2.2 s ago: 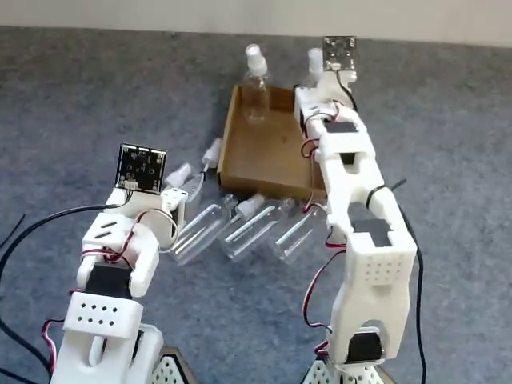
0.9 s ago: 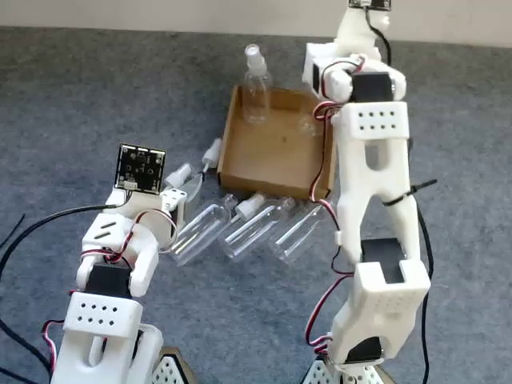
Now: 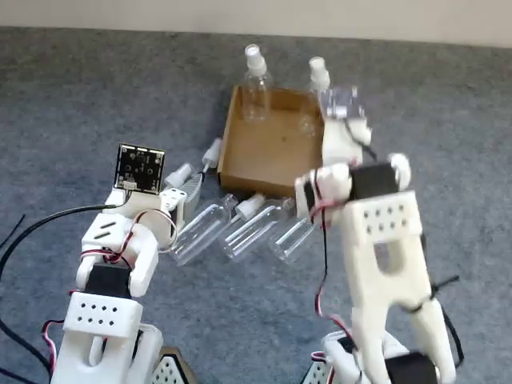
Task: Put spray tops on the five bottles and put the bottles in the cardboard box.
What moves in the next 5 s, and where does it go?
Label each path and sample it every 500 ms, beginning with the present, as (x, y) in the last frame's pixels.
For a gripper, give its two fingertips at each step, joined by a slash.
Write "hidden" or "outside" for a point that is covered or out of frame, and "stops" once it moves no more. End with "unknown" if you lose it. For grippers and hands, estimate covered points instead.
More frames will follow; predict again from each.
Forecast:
clear plastic bottle: (303, 231) (303, 231) (312, 223) (314, 221) (314, 221) (319, 224) (336, 236) (378, 261) (378, 275) (367, 287) (361, 294)
left gripper: (194, 172)/(202, 174) (194, 172)/(202, 174) (194, 172)/(202, 174) (194, 172)/(202, 174) (194, 172)/(202, 174) (194, 172)/(202, 174) (189, 175)/(199, 177) (177, 182)/(190, 186) (174, 176)/(189, 181) (174, 165)/(190, 172) (174, 159)/(190, 167)
right gripper: (308, 178)/(342, 178) (297, 213)/(327, 222) (323, 224)/(350, 238) (334, 232)/(359, 248) (303, 210)/(334, 232) (304, 210)/(332, 230) (328, 222)/(350, 238) (373, 244)/(395, 257) (374, 256)/(396, 269) (364, 267)/(386, 279) (366, 264)/(388, 273)

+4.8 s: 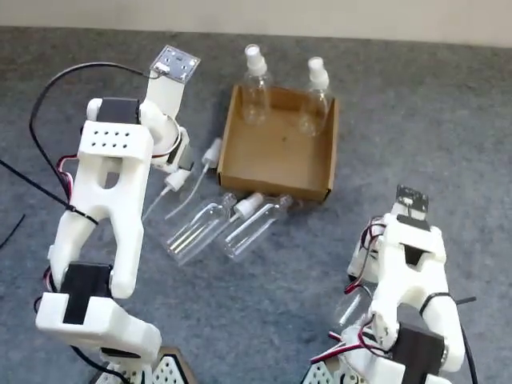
clear plastic bottle: (361, 294) hidden hidden hidden (430, 208) (418, 208) (419, 202) hidden hidden (430, 310) (439, 304)
left gripper: (174, 159)/(190, 167) (174, 159)/(190, 167) (174, 159)/(190, 167) (174, 159)/(190, 167) (174, 159)/(190, 167) (172, 159)/(189, 167) (157, 161)/(175, 168) (160, 169)/(178, 178) stops
right gripper: (358, 273)/(380, 286) (378, 250)/(400, 255) (398, 227)/(420, 224) (414, 209)/(436, 200) (413, 211)/(437, 201) (401, 210)/(425, 198) (405, 200)/(428, 190) (400, 184)/(425, 176) (404, 251)/(429, 243) (412, 295)/(436, 284) (424, 303)/(447, 289)

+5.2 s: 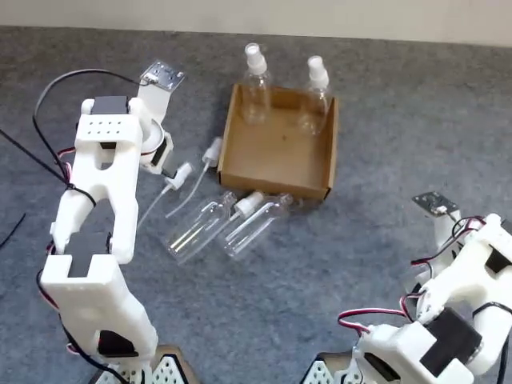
clear plastic bottle: (444, 300) hidden hidden (395, 198) (396, 207) (395, 205) (391, 214) (403, 206) (408, 205) stops
left gripper: (156, 168)/(174, 178) (156, 168)/(174, 178) (156, 170)/(174, 180) (155, 172)/(174, 183) (155, 173)/(173, 184) (152, 178)/(170, 190) stops
right gripper: (430, 301)/(452, 286) (420, 248)/(430, 227) (401, 209)/(405, 186) (400, 201)/(403, 194) (406, 194)/(403, 220) (406, 193)/(403, 218) (399, 202)/(398, 227) (395, 202)/(413, 208) (396, 210)/(418, 197) (400, 208)/(423, 196) (397, 205)/(420, 194)

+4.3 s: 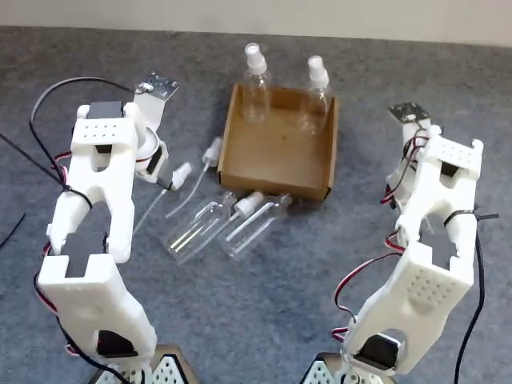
clear plastic bottle: (415, 206) (412, 204) (409, 201) (408, 200) (407, 200) (404, 200) (398, 189) (378, 174) (335, 183) (289, 181) (264, 197)
white spray top with tube: (170, 186) (170, 186) (170, 186) (170, 186) (170, 186) (170, 186) (170, 186) (169, 186) (167, 186) (121, 168) (139, 138)
left gripper: (152, 178)/(170, 190) (152, 178)/(170, 190) (152, 178)/(170, 190) (152, 178)/(170, 190) (152, 178)/(170, 190) (152, 178)/(170, 190) (155, 174)/(174, 186) (163, 167)/(183, 178) (170, 170)/(183, 179) (122, 148)/(136, 153) (127, 96)/(154, 102)
right gripper: (401, 209)/(424, 197) (398, 206)/(421, 194) (395, 203)/(419, 192) (394, 203)/(418, 192) (392, 206)/(416, 194) (387, 207)/(413, 194) (383, 190)/(409, 180) (361, 170)/(388, 162) (316, 181)/(346, 171) (271, 186)/(300, 173) (247, 201)/(278, 186)

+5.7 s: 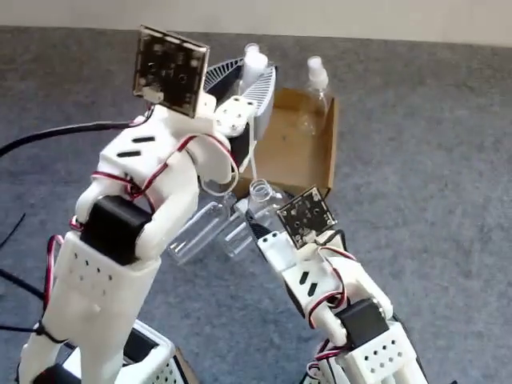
clear plastic bottle: (266, 214) (266, 214) (267, 212) (267, 212) (268, 214) (269, 218) (264, 188) (259, 158) (254, 134) stops
white spray top with tube: (253, 102) (258, 114) (253, 113) (258, 117) (266, 153) (262, 187) (257, 155) (252, 123) (249, 98) stops
left gripper: (243, 59)/(274, 67) (252, 74)/(282, 83) (243, 73)/(274, 81) (248, 78)/(277, 87) (255, 122)/(283, 132) (249, 158)/(278, 167) (230, 170)/(258, 178) (211, 182)/(239, 188) (195, 190)/(224, 195) (193, 181)/(221, 185) (190, 171)/(219, 174)
right gripper: (247, 213)/(284, 194) (247, 213)/(284, 194) (248, 212)/(286, 193) (248, 212)/(286, 193) (249, 212)/(286, 192) (250, 211)/(286, 190) (243, 183)/(280, 165) (236, 154)/(274, 140) (229, 132)/(269, 120) (227, 133)/(269, 121) (226, 135)/(270, 122)

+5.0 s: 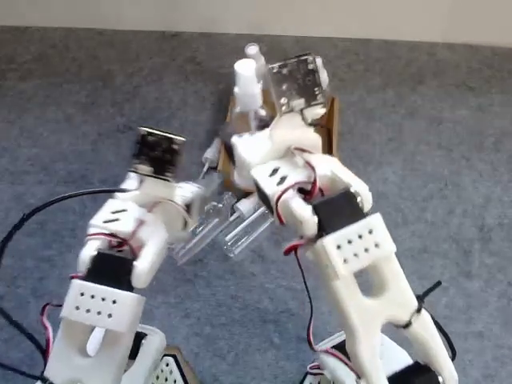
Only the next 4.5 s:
clear bottle with white spray top: (256, 86) (256, 86) (256, 86) (256, 86) (256, 86) (256, 86) (256, 85) (250, 78) (238, 72) (238, 86)
clear plastic bottle: (254, 137) (260, 105) (263, 109) (259, 122) (255, 123) (257, 124) (259, 121) (263, 110) (253, 110) (249, 110)
white spray top with tube: (250, 98) (260, 70) (266, 77) (262, 94) (257, 96) (259, 97) (264, 94) (268, 81) (251, 81) (246, 82)
left gripper: (190, 171)/(219, 174) (94, 170)/(123, 166) (86, 190)/(114, 185) stops
right gripper: (226, 135)/(270, 122) (235, 93)/(276, 88) (242, 93)/(279, 91) (242, 108)/(275, 106) (238, 110)/(271, 106) (239, 112)/(273, 107) (241, 114)/(275, 108) (240, 114)/(280, 108) (237, 115)/(285, 107) (234, 118)/(294, 106)

